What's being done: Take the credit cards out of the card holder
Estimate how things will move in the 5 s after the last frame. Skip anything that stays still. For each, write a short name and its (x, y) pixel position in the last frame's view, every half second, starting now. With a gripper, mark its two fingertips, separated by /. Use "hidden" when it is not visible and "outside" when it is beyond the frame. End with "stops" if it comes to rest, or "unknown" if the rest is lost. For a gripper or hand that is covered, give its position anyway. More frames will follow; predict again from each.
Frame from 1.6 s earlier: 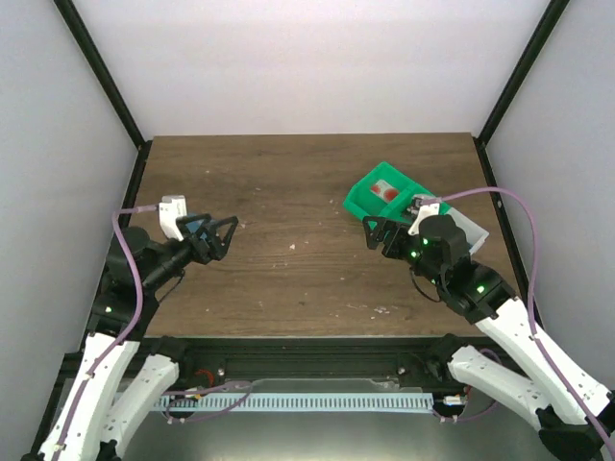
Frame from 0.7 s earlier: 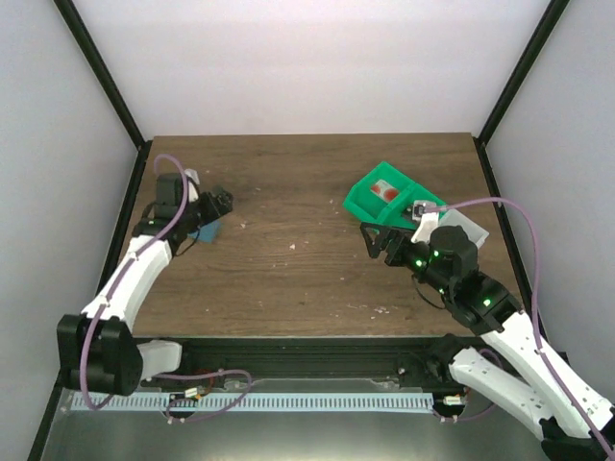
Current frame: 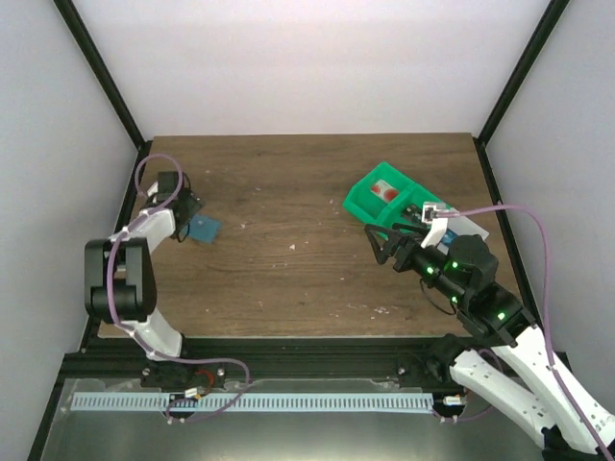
blue card holder: (204, 229) (217, 229) (233, 234) (256, 258) (266, 272) (270, 275) (281, 283) (291, 291) (298, 295) stops
robot's left gripper: (169, 222)/(189, 199) (177, 221)/(200, 202) (210, 215)/(235, 203) (254, 229)/(275, 224) (249, 239)/(271, 234) (241, 258)/(257, 254) (273, 265)/(284, 263) (278, 288)/(288, 285) (289, 302)/(296, 299) stops
robot's right gripper: (366, 225)/(393, 223) (365, 228)/(392, 225) (356, 237)/(384, 233) (347, 248)/(373, 245) (335, 256)/(357, 256) (325, 264)/(344, 265) (319, 273)/(336, 272) (303, 288)/(313, 286) (296, 291)/(304, 290) (300, 292)/(308, 290) (302, 293)/(306, 291)

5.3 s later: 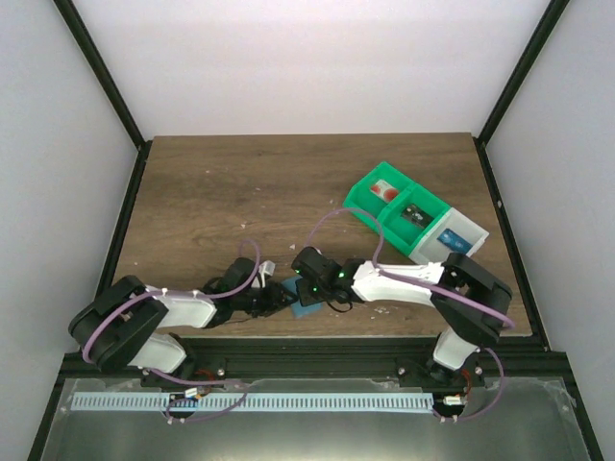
robot's left gripper: (290, 299)/(297, 296) (285, 288)/(293, 285) (290, 284)/(297, 281) (297, 287)/(303, 284) stops
robot's right gripper: (304, 290)/(304, 290) (302, 290)/(302, 290) (303, 291)/(303, 291) (302, 291)/(302, 291) (309, 286)/(309, 286) (305, 287)/(310, 286) (306, 291)/(313, 289) (310, 288)/(314, 287) (315, 285)/(315, 285) (325, 281)/(325, 281) (310, 281)/(317, 279)

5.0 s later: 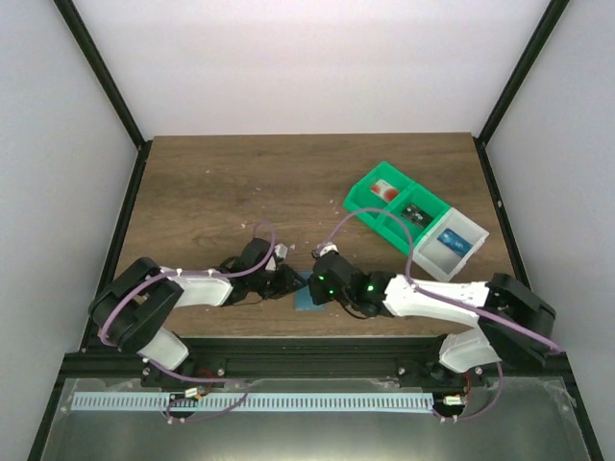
robot's left gripper: (299, 283)/(304, 281) (301, 282)/(306, 280) (301, 282)/(306, 280) (300, 282)/(305, 280) (300, 280)/(309, 277) (286, 273)/(307, 269) (282, 279)/(301, 276) (285, 296)/(299, 292) (286, 295)/(299, 291) (285, 291)/(298, 287) (270, 271)/(288, 266)
robot's right gripper: (308, 281)/(315, 279) (314, 285)/(325, 282) (316, 285)/(328, 282) (330, 280)/(330, 280) (332, 270)/(332, 270) (321, 270)/(321, 270) (312, 270)/(312, 270) (303, 292)/(319, 289) (315, 291)/(327, 288) (318, 282)/(318, 282) (308, 276)/(308, 276)

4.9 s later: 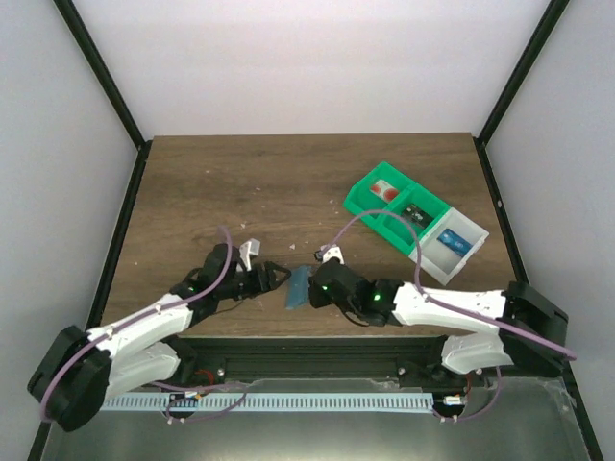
blue card holder: (301, 289) (307, 292) (312, 292) (316, 291) (320, 290) (318, 290) (312, 289) (314, 293) (317, 295) stops
robot's left gripper: (274, 276)/(290, 271) (271, 281)/(289, 277) (277, 293)/(292, 289) (291, 294)/(306, 290) (298, 293)/(306, 291) (298, 288)/(299, 287) (294, 289)/(295, 289) (294, 294)/(297, 294) (298, 295)/(303, 294) stops
robot's right gripper: (310, 279)/(310, 279) (311, 278)/(311, 278) (345, 280)/(345, 280) (358, 286)/(358, 286) (360, 291)/(360, 291) (340, 278)/(351, 279) (313, 285)/(313, 285) (318, 292)/(318, 292) (315, 293)/(315, 293) stops

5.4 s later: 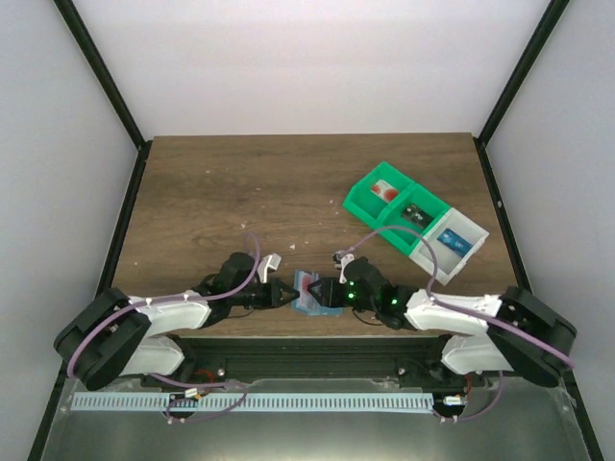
robot's left gripper: (298, 292)/(299, 292) (297, 292)/(298, 292) (297, 292)/(297, 292) (293, 297)/(293, 297) (292, 299)/(292, 299) (292, 299)/(292, 299) (291, 300)/(292, 300) (290, 300)/(290, 300) (288, 299)/(288, 299) (283, 297)/(290, 296) (275, 281)/(286, 278)
robot's right gripper: (308, 287)/(320, 287) (306, 286)/(321, 286) (305, 282)/(317, 281) (311, 297)/(320, 297) (310, 296)/(316, 296) (309, 296)/(315, 297) (313, 297)/(313, 297) (318, 296)/(318, 296) (324, 294)/(324, 294) stops

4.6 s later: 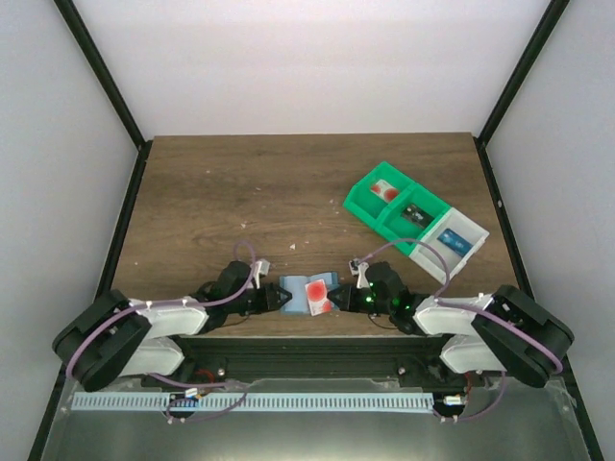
white card with red circles: (318, 297) (317, 297) (318, 299) (319, 301) (319, 301) (323, 287) (324, 281) (326, 275) (318, 295) (313, 311) (310, 317)
robot's left gripper: (281, 296)/(291, 293) (281, 282)/(286, 281) (306, 291)/(306, 291) (310, 292)/(310, 292) (310, 292)/(310, 292) (307, 285)/(314, 284) (313, 277)/(319, 274) (319, 279)/(320, 279) (312, 298)/(312, 298) (303, 316)/(303, 316) (302, 319)/(302, 319)
robot's right gripper: (328, 295)/(328, 295) (327, 295)/(327, 295) (329, 298)/(329, 298) (325, 300)/(329, 301) (325, 300)/(326, 300) (328, 287)/(328, 287) (336, 278)/(336, 278) (333, 275)/(333, 276) (336, 278)/(342, 274) (331, 299)/(336, 292) (325, 307)/(329, 301)

